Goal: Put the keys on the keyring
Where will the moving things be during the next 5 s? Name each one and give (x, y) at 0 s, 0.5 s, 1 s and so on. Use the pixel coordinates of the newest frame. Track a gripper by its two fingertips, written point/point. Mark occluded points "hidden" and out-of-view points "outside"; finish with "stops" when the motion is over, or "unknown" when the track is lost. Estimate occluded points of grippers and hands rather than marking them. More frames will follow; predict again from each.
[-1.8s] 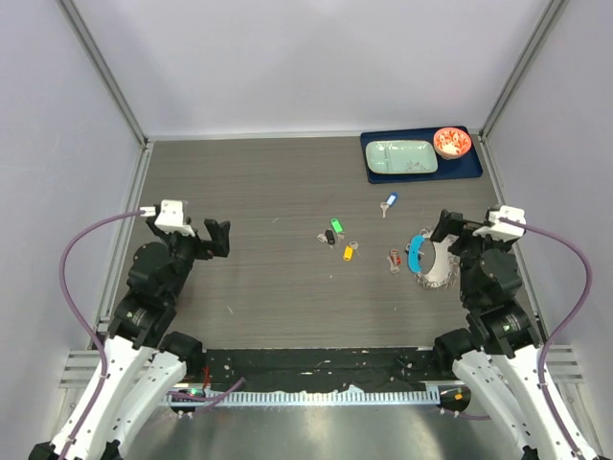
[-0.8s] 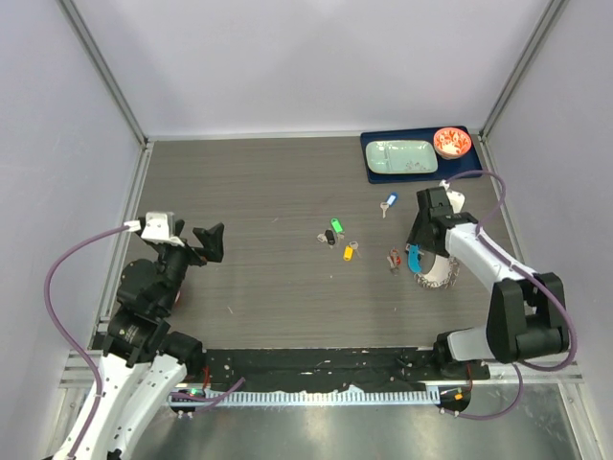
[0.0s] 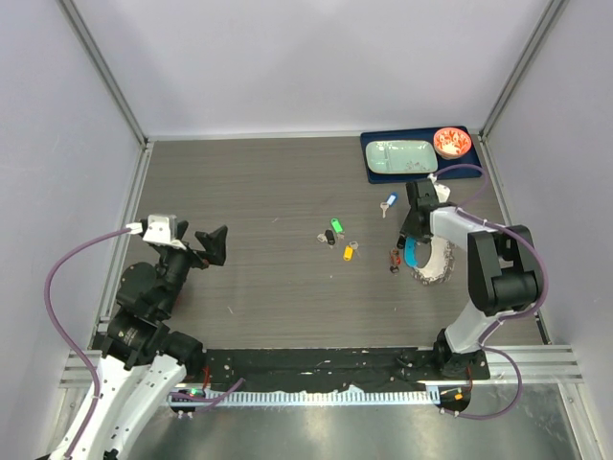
large metal keyring with blue handle: (428, 257) (430, 260) (378, 253) (299, 276) (286, 284) stops
robot's left gripper: (188, 221)/(225, 225) (191, 222)/(228, 227) (187, 222)/(224, 227) (166, 225)/(204, 224) (168, 225)/(207, 224) (201, 230)/(236, 230) (199, 245)/(234, 244) (196, 248)/(232, 248) (199, 249)/(234, 249) stops
robot's right gripper: (410, 236)/(418, 239) (420, 234)/(429, 237) (340, 231)/(350, 228) (274, 294)/(280, 286) (265, 293)/(283, 272) (327, 279)/(348, 266) (350, 255)/(369, 251) (356, 242)/(367, 241) (394, 238)/(403, 240) (396, 242)/(403, 244) (393, 241)/(398, 243)

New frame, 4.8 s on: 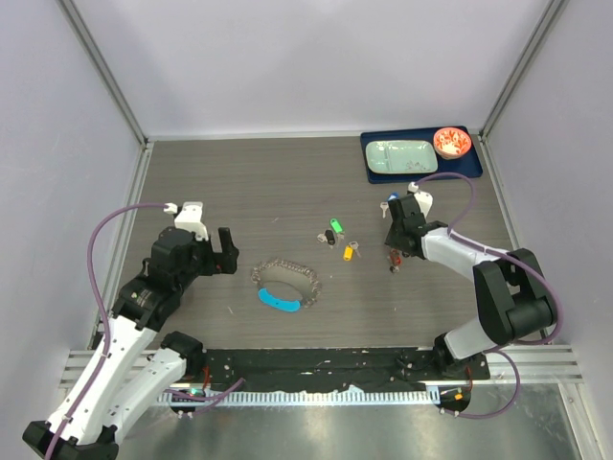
red key tag: (395, 257) (395, 257) hidden hidden hidden hidden (348, 276) (348, 276) (348, 277) (351, 284) (351, 286)
robot's left gripper: (202, 249)/(237, 250) (204, 250)/(239, 251) (224, 247)/(256, 250) (229, 237)/(263, 241) (213, 244)/(248, 249) (209, 244)/(245, 249) (209, 245)/(245, 250) (209, 245)/(245, 250) (210, 246)/(246, 251) stops
robot's right gripper: (393, 241)/(399, 243) (396, 246)/(397, 246) (391, 234)/(391, 234) (377, 263)/(377, 263) (359, 284)/(359, 284) (337, 278)/(343, 278) (344, 260)/(356, 259) (340, 259)/(350, 259) (340, 266)/(350, 267) (348, 278)/(356, 280) (351, 274)/(362, 276)

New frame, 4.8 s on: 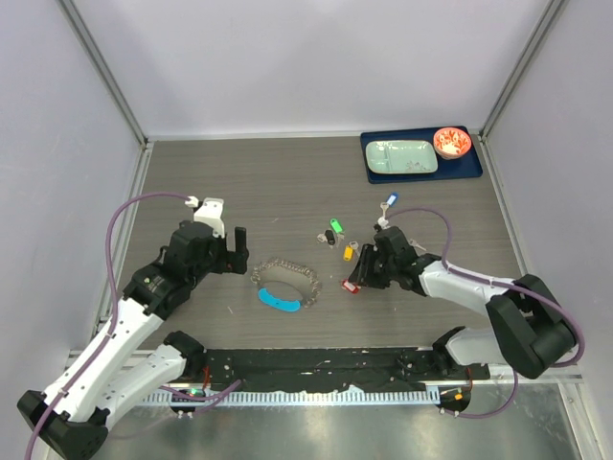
large metal keyring with blue handle: (285, 285) (285, 285) (285, 285) (285, 285) (285, 285) (277, 277) (266, 258) (286, 231) (280, 232) (285, 243) (291, 247)
robot's left gripper: (211, 247)/(247, 252) (228, 254)/(261, 260) (220, 252)/(254, 257) (214, 253)/(249, 257) (215, 253)/(250, 258) (231, 253)/(261, 266) (234, 238)/(262, 260) (243, 208)/(270, 233) (254, 186)/(273, 213) (266, 211)/(275, 231) (270, 218)/(274, 232)
robot's right gripper: (350, 280)/(359, 282) (341, 267)/(353, 263) (318, 300)/(324, 294) (313, 299)/(317, 295) (314, 296)/(314, 296) (296, 275)/(297, 275) (270, 239)/(270, 238) (286, 198)/(286, 198) (288, 205)/(288, 204) (287, 212)/(287, 212) (284, 221)/(283, 221)

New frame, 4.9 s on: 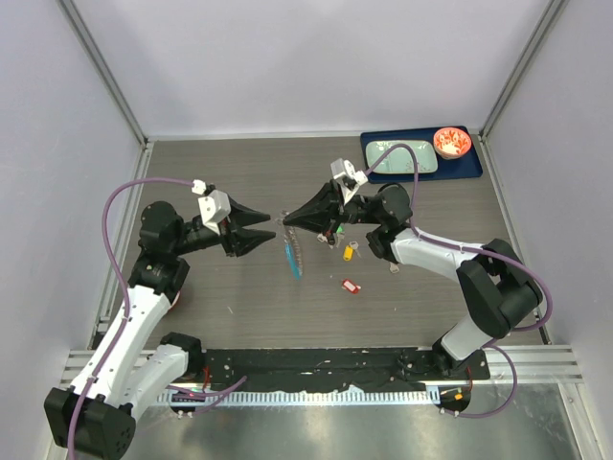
large metal keyring with blue handle: (292, 246) (278, 251) (286, 255) (287, 257) (278, 277) (282, 284) (282, 279) (286, 281) (292, 290) stops
robot's left gripper: (270, 218)/(274, 233) (274, 223)/(276, 230) (277, 228)/(278, 232) (278, 233)/(278, 233) (274, 257)/(274, 257) (274, 268)/(274, 268) (275, 263)/(276, 264) (278, 265)/(279, 265) (285, 271)/(285, 271) (289, 274)/(289, 274) (289, 274)/(289, 275)
robot's right gripper: (284, 221)/(284, 221) (280, 224)/(280, 224) (279, 227)/(279, 227) (278, 231)/(277, 225) (301, 248)/(305, 229) (317, 262)/(327, 245) (330, 268)/(345, 256) (334, 269)/(348, 258) (309, 271)/(314, 256) (296, 277)/(297, 267) (294, 275)/(294, 270)

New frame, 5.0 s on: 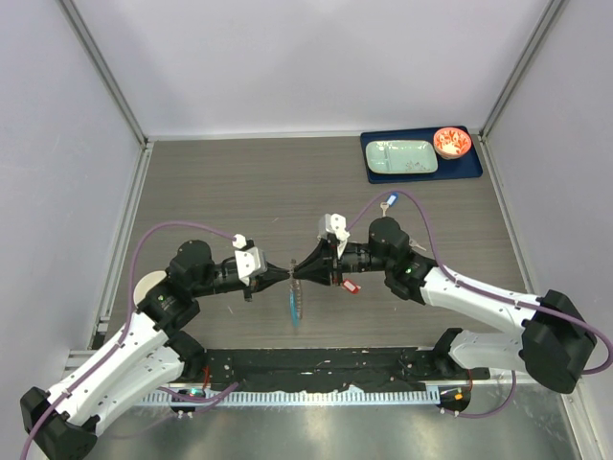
robot's right gripper: (294, 275)/(294, 271) (296, 275)/(296, 275) (297, 279)/(297, 279) (297, 279)/(297, 279) (298, 279)/(301, 260) (326, 267)/(348, 250) (344, 279)/(362, 268) (345, 273)/(352, 268) (348, 275)/(359, 271) (350, 286)/(360, 284) (346, 290)/(356, 288)

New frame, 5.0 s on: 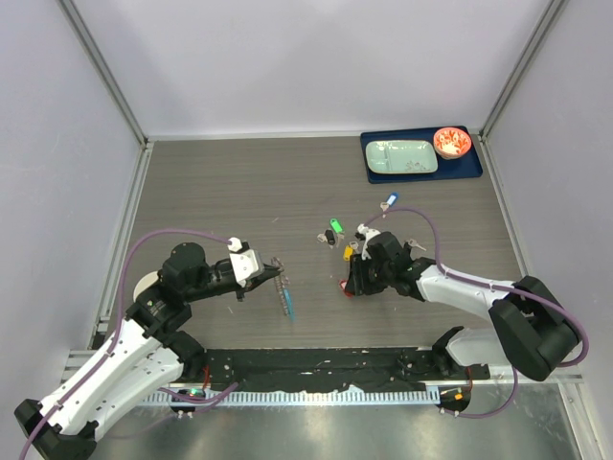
robot's right gripper: (346, 290)/(355, 289) (341, 277)/(349, 273) (340, 282)/(345, 279) stops

